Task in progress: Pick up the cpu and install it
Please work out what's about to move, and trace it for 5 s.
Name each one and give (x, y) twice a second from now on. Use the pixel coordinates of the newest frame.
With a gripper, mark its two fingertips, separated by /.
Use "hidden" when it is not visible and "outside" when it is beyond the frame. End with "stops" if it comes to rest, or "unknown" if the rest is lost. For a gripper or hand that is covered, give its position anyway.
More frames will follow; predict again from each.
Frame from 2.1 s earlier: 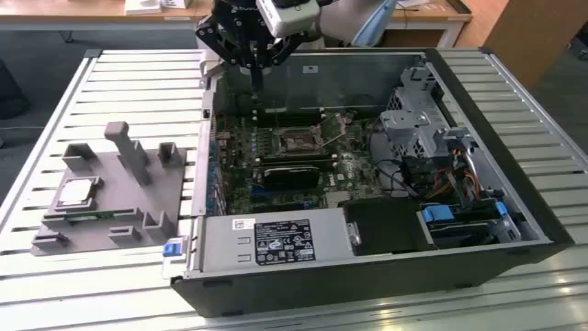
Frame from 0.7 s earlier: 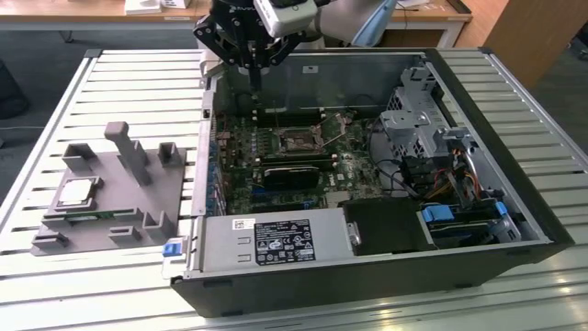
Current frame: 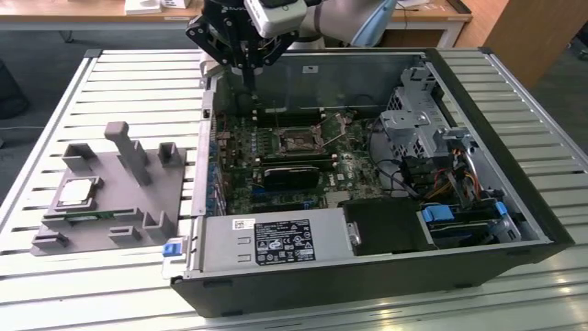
gripper: (252, 110)/(252, 110) (248, 110)/(248, 110) (244, 111)/(244, 111) (241, 111)/(241, 111) (238, 111)/(238, 111) (235, 112)/(235, 112) (232, 112)/(232, 112) (229, 112)/(228, 112) (226, 112)/(225, 112) (222, 113)/(222, 113) (219, 113)/(219, 113)

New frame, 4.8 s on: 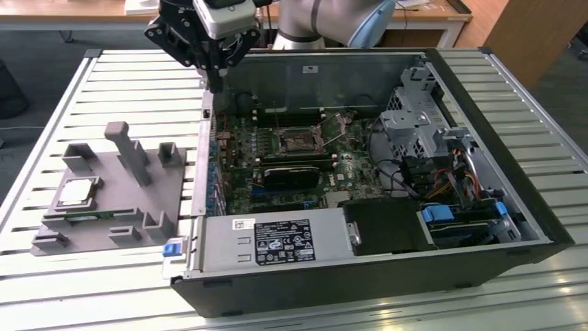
gripper: (220, 113)/(220, 113) (217, 113)/(217, 113) (214, 113)/(213, 113) (210, 114)/(210, 114) (207, 114)/(207, 114) (204, 114)/(203, 114) (200, 115)/(199, 115) (196, 115)/(196, 115) (193, 115)/(192, 115) (189, 116)/(188, 116) (185, 116)/(184, 116)

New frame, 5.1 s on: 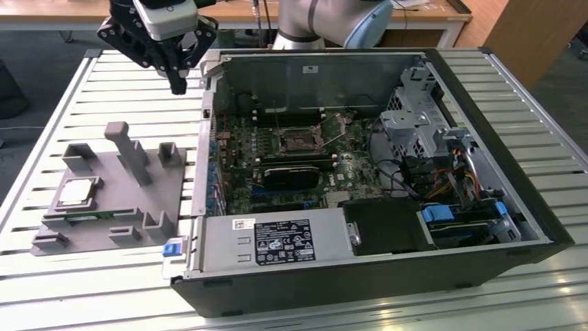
gripper: (184, 116)/(184, 116) (178, 116)/(178, 116) (173, 117)/(172, 117) (168, 117)/(167, 117) (163, 118)/(163, 118) (158, 118)/(158, 118) (154, 118)/(154, 118) (150, 119)/(149, 119) (147, 119)/(146, 119) (143, 119)/(143, 119) (139, 120)/(139, 120)

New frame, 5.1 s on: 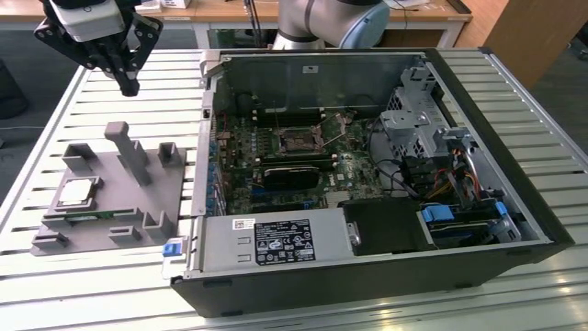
gripper: (139, 120)/(138, 120) (135, 120)/(134, 120) (131, 121)/(130, 121) (127, 121)/(126, 121) (122, 121)/(122, 121) (117, 122)/(117, 122) (112, 122)/(112, 122) (106, 123)/(105, 123) (98, 123)/(98, 123) (90, 124)/(90, 124) (82, 125)/(82, 125)

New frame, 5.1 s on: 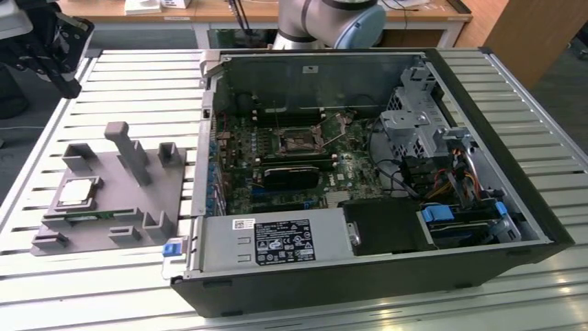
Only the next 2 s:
gripper: (81, 125)/(80, 125) (73, 125)/(72, 125) (63, 126)/(62, 126) (53, 127)/(52, 127) (41, 128)/(41, 128)

